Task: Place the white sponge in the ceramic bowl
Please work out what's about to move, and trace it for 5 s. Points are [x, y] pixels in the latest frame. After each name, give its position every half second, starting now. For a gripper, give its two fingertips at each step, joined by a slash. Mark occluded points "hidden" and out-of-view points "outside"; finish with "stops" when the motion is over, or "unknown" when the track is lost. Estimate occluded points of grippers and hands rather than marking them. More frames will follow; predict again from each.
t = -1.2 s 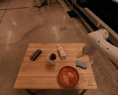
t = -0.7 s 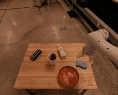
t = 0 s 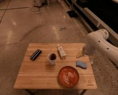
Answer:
blue sponge: [81, 65] [81, 65] [81, 65] [81, 65] [82, 65] [82, 65] [83, 65] [84, 65] [83, 65] [80, 64] [77, 66]
robot's right gripper: [90, 58]/[76, 58] [90, 58]/[76, 58] [89, 58]/[76, 59] [88, 62]/[76, 64] [87, 62]/[76, 66] [86, 62]/[76, 66] [85, 62]/[77, 66] [83, 63]/[81, 64] [82, 61]/[81, 61] [80, 60]/[79, 61] [75, 65]/[73, 66]

